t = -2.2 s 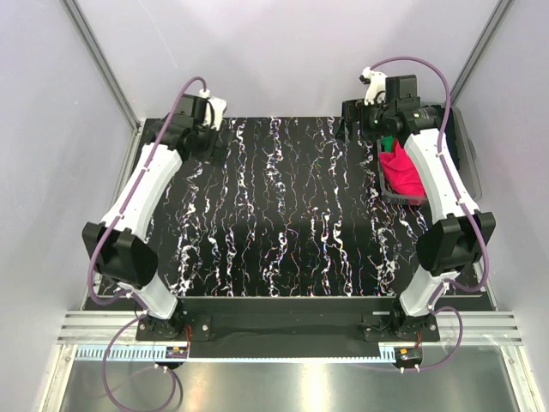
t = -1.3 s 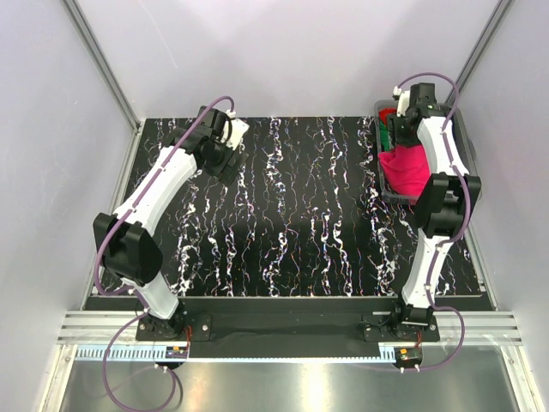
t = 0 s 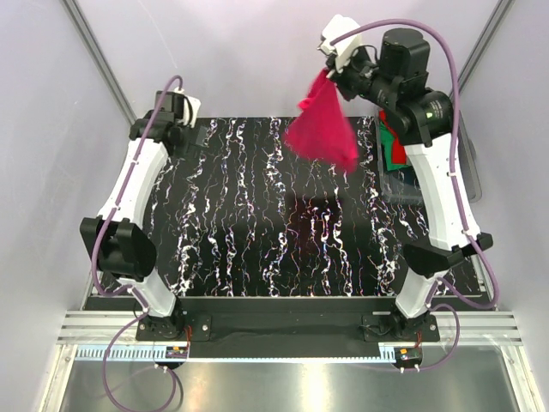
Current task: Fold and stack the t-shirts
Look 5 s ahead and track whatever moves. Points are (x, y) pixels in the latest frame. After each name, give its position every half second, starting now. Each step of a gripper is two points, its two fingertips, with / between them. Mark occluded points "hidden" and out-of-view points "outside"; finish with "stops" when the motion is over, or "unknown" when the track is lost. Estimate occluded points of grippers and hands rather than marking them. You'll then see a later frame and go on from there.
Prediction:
pink t-shirt: (323, 129) (302, 161) (291, 190) (281, 215) (281, 214) (279, 205) (267, 173) (287, 187) (292, 191) stops
robot's left gripper: (162, 148)/(192, 158) (157, 154)/(187, 162) (156, 163)/(187, 171) (158, 164)/(188, 173) (158, 165)/(188, 174) (162, 167)/(190, 176) (163, 151)/(192, 160) (183, 166)/(207, 175) (215, 168)/(229, 172) (228, 164)/(241, 167) (238, 162)/(247, 165)
robot's right gripper: (328, 67)/(328, 67) (309, 115)/(322, 99) (297, 218)/(300, 206) (305, 255)/(307, 243) (301, 261)/(302, 250) (301, 207)/(301, 207) (268, 84)/(268, 84) (339, 123)/(339, 123) (345, 135)/(345, 135) (346, 138)/(346, 138) (346, 141)/(346, 141)

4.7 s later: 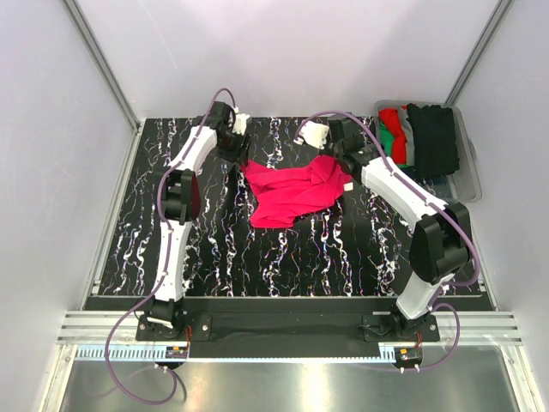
pink t-shirt: (293, 191) (293, 191) (289, 177) (281, 165) (275, 203) (269, 214) (267, 208) stops
robot's left gripper: (234, 162)/(246, 165) (243, 164)/(243, 164) (230, 149)/(230, 149) (181, 119)/(181, 119) (169, 149)/(169, 149) (186, 171)/(186, 171) (177, 160)/(189, 165) (193, 172)/(204, 178) (206, 173)/(216, 180) stops
robot's right gripper: (346, 140)/(346, 140) (346, 141)/(346, 141) (354, 118)/(354, 118) (378, 101)/(378, 101) (373, 128)/(373, 128) (333, 155)/(333, 155) (361, 163)/(370, 160) (350, 178)/(358, 176) (346, 182)/(354, 180) (346, 181)/(348, 181) (345, 182)/(345, 182)

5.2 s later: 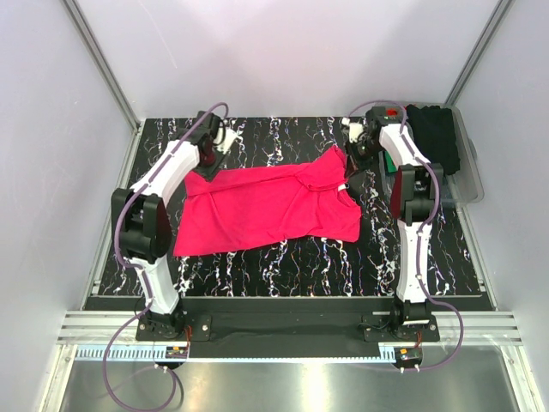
pink t-shirt: (267, 206) (267, 206) (267, 205) (267, 205) (267, 204) (266, 199) (269, 182) (278, 177) (282, 215) (287, 223) (281, 207)
robot's left gripper: (197, 172)/(208, 179) (189, 181)/(195, 185) (186, 190)/(192, 195) (188, 192)/(192, 196) (192, 192)/(193, 192) (183, 164)/(183, 164) (142, 120)/(142, 120) (82, 131)/(82, 131) (92, 129)/(92, 129) (175, 164)/(175, 164) (188, 155)/(188, 155)
robot's right gripper: (345, 177)/(345, 177) (338, 145)/(338, 145) (337, 148)/(337, 148) (338, 148)/(338, 148) (338, 149)/(338, 149) (346, 136)/(346, 136) (391, 89)/(391, 89) (447, 102)/(447, 102) (470, 79)/(470, 79) (367, 114)/(367, 114) (346, 121)/(346, 121)

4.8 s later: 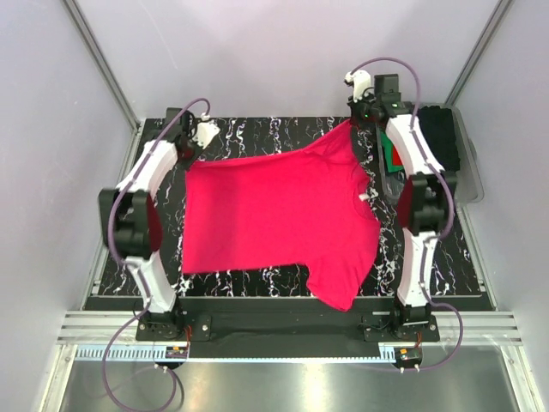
pink t-shirt: (283, 215) (279, 199) (276, 190) (275, 191) (275, 192) (275, 198) (275, 201) stops
robot's left gripper: (186, 164)/(186, 164) (187, 142)/(187, 142) (183, 136)/(183, 136) (182, 143)/(182, 143) (182, 143)/(182, 143) (184, 157)/(184, 157) (184, 161)/(184, 161) (184, 172)/(184, 172) (185, 182)/(185, 182) (185, 183)/(185, 183) (180, 193)/(188, 199)
robot's right gripper: (352, 122)/(352, 122) (345, 116)/(345, 116) (339, 106)/(339, 106) (337, 119)/(337, 119) (349, 115)/(349, 115) (350, 131)/(350, 131) (355, 144)/(355, 144) (348, 168)/(348, 168) (347, 173)/(347, 173) (346, 173)/(346, 173) (340, 174)/(340, 174)

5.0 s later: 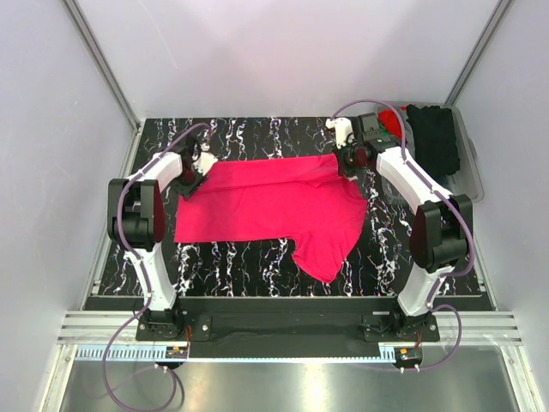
robot's left gripper: (180, 193)/(188, 199) (196, 167)/(196, 167) (199, 184)/(199, 184) (199, 188)/(199, 188) (199, 188)/(199, 188) (199, 190)/(199, 190) stops
robot's right gripper: (340, 174)/(340, 174) (340, 174)/(340, 174) (341, 170)/(341, 170) (340, 153)/(345, 151) (331, 181)/(334, 177) (318, 185)/(319, 181) (316, 188)/(317, 185) (315, 185)/(316, 185) (314, 185)/(314, 185) (307, 176)/(307, 176) (303, 184)/(303, 184)

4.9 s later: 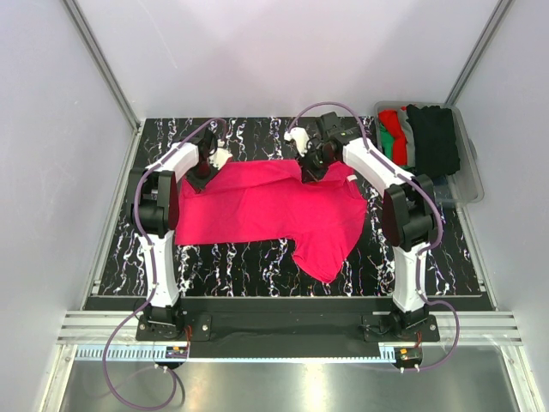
robot's right gripper: (303, 182)/(303, 182) (300, 205)/(304, 200) (340, 178)/(346, 175) (335, 178)/(340, 175) (333, 178)/(337, 176) (334, 175)/(338, 172) (333, 183)/(338, 181) (334, 184)/(339, 182) (336, 184)/(338, 183) (338, 188)/(338, 188) (333, 198)/(333, 198)

